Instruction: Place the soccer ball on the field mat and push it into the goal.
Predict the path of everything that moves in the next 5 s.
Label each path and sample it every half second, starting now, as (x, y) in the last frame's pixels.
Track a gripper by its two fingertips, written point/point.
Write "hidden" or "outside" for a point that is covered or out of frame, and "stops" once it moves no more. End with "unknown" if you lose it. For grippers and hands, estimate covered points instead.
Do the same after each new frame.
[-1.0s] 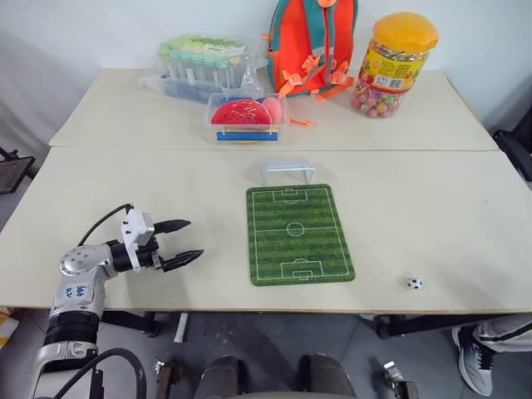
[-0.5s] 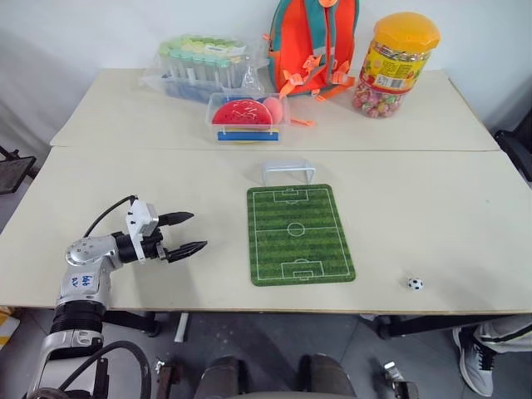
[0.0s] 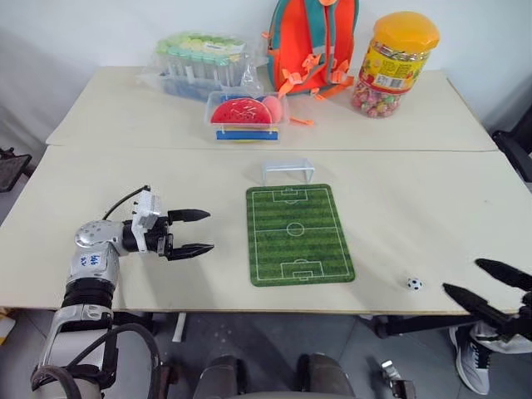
small black and white soccer ball: (415, 283) (415, 283) (415, 283) (367, 244) (306, 263) (300, 266) (299, 264) (301, 264) (294, 246) (287, 201) (283, 165)
left gripper: (210, 214)/(214, 246) (202, 220)/(204, 253) (194, 223)/(195, 258) (203, 224)/(205, 259) (201, 231)/(204, 270) (196, 245)/(199, 288) (197, 246)/(199, 288) (198, 239)/(201, 281) (200, 234)/(203, 275) (204, 221)/(209, 259) (208, 208)/(216, 240)
right gripper: (475, 261)/(442, 284) (438, 267)/(416, 285) (407, 274)/(398, 283) (357, 234)/(352, 248) (297, 255)/(296, 269) (291, 260)/(292, 273) (288, 257)/(289, 283) (287, 260)/(288, 274) (303, 250)/(303, 254) (332, 203)/(331, 208) (366, 209)/(362, 218)

